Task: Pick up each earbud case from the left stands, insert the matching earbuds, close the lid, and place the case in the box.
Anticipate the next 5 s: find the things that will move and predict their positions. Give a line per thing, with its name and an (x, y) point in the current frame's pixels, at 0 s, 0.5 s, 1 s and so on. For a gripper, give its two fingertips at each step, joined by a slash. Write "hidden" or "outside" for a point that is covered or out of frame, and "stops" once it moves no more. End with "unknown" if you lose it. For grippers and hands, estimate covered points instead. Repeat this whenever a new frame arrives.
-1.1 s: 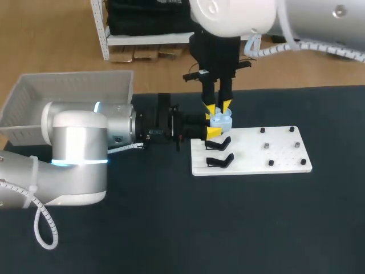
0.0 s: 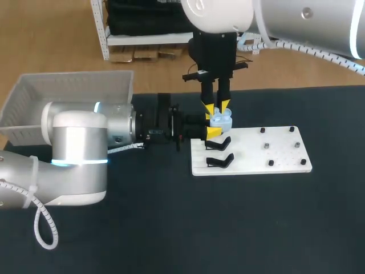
robot's right gripper: (214, 115)/(221, 113) (215, 118)/(221, 116) (216, 117)/(222, 115) (217, 118)/(223, 117) (217, 118)/(223, 116) (216, 116)/(222, 115) (215, 117)/(222, 115) (216, 118)/(222, 117) (216, 120)/(222, 118) (215, 121)/(221, 119) (208, 120)/(225, 116)

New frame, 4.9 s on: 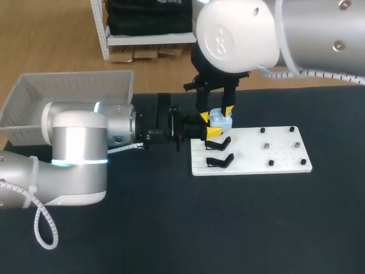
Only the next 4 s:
light blue earbud case: (221, 121) (221, 121) (221, 121) (221, 121) (221, 123) (215, 117) (159, 83) (122, 83) (95, 86)
robot's left gripper: (219, 123)/(220, 130) (219, 123)/(220, 130) (219, 123)/(220, 130) (219, 123)/(220, 130) (220, 123)/(220, 130) (213, 116)/(214, 123) (155, 81)/(158, 89) (107, 80)/(112, 86) (89, 89)/(94, 93)
robot's right gripper: (208, 121)/(224, 117) (210, 106)/(239, 105) (224, 104)/(259, 108) (225, 116)/(261, 118) (226, 116)/(262, 118) (232, 91)/(268, 95) (241, 94)/(276, 101) stops

